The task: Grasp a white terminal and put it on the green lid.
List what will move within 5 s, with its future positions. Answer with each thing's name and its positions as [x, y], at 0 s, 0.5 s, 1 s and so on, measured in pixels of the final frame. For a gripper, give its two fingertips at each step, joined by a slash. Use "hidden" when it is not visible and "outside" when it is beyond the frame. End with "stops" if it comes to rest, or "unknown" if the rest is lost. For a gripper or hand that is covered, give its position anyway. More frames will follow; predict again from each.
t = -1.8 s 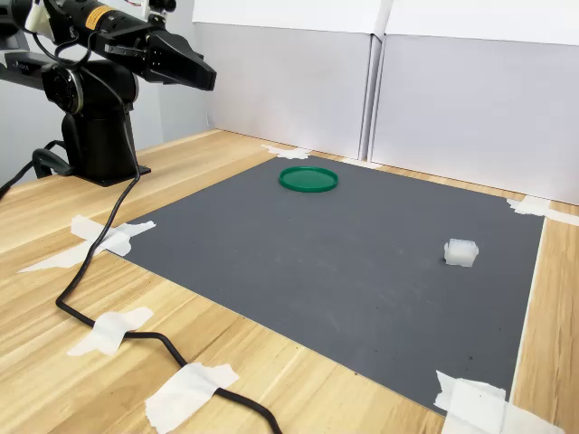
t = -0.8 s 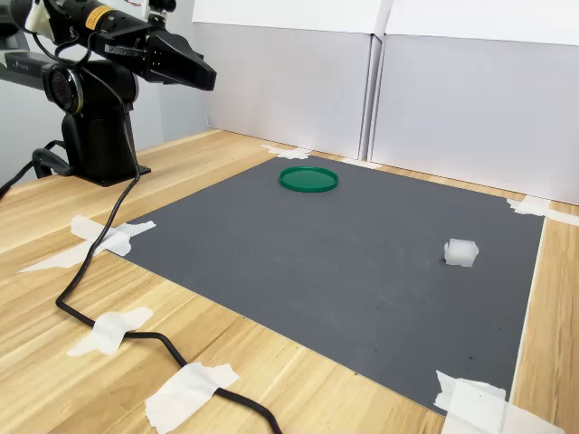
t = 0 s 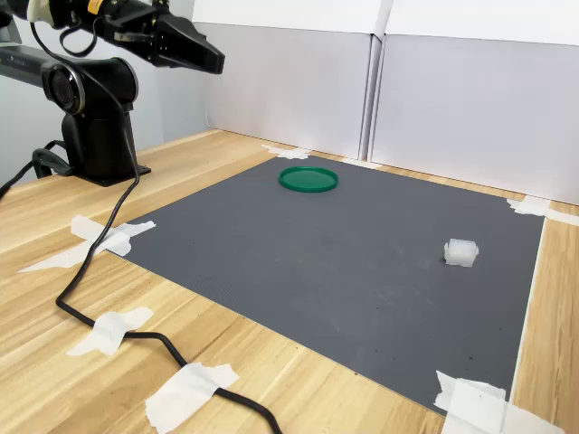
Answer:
black robot gripper: [219, 66]/[222, 63] [227, 58]/[231, 55] [299, 79]/[305, 70] [370, 101]/[380, 85] [409, 138]/[420, 118] [426, 186]/[436, 164] [444, 233]/[452, 209] [454, 257]/[461, 231] [459, 264]/[466, 238] [457, 250]/[460, 241] [453, 235]/[456, 228]

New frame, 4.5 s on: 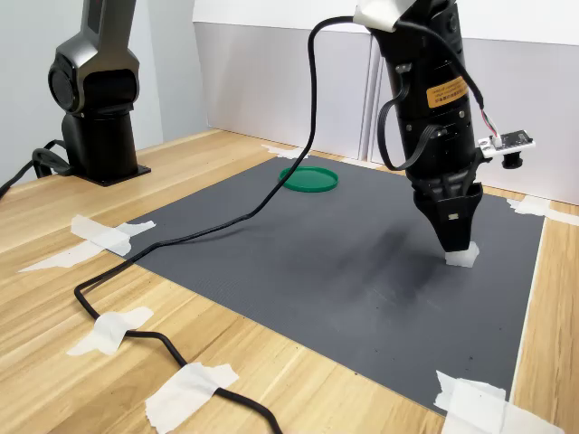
white terminal block: [462, 254] [462, 262] [462, 267] [462, 267] [462, 267] [462, 267] [463, 268] [464, 270] [460, 226] [388, 157] [331, 138]
black robot gripper: [457, 250]/[460, 241] [453, 235]/[456, 228] [455, 229]/[459, 218] [463, 245]/[468, 224] [463, 269]/[469, 243] [463, 278]/[468, 252] [462, 284]/[468, 259] [463, 283]/[468, 263] [457, 237]/[461, 222] [384, 166]/[389, 154] [329, 144]/[332, 134]

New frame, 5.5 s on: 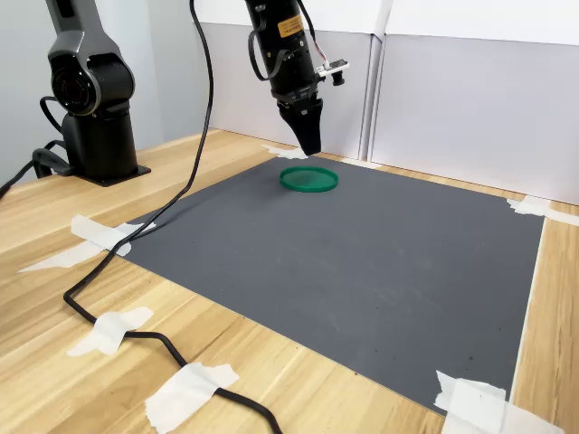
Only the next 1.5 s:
white terminal block: [312, 148] [312, 161] [311, 173] [311, 181]
black robot gripper: [312, 153]/[312, 145] [310, 121]/[310, 113] [308, 90]/[308, 81] [307, 71]/[307, 62]

